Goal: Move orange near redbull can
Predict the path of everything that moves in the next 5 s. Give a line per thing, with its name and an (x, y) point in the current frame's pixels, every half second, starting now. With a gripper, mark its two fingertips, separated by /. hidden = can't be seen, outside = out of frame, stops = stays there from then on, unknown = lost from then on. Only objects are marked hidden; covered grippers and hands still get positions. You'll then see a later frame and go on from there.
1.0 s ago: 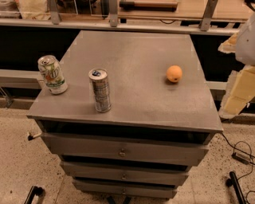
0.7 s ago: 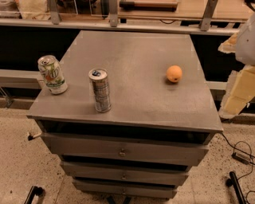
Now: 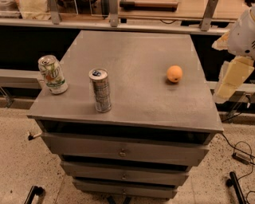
orange: (174, 74) (174, 74) (174, 74) (174, 74) (174, 74) (173, 74) (172, 75) (169, 75) (165, 69) (159, 71) (151, 78)
robot gripper: (218, 100)/(213, 46) (207, 94)/(205, 48) (192, 91)/(192, 52) (174, 92)/(175, 59) (172, 92)/(173, 62) (170, 87)/(171, 68) (169, 85)/(171, 69) (167, 85)/(167, 68) (162, 80)/(159, 62) (156, 82)/(154, 63) (148, 89)/(146, 71)

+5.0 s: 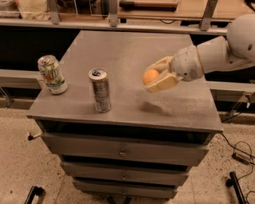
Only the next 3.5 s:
orange: (151, 78) (139, 85) (128, 92) (123, 94) (122, 96) stops
robot gripper: (148, 89)/(146, 71) (134, 96)/(134, 78) (123, 102)/(124, 85) (118, 104)/(119, 87) (117, 106)/(118, 88) (120, 110)/(119, 83) (123, 114)/(121, 78) (126, 117)/(122, 75)

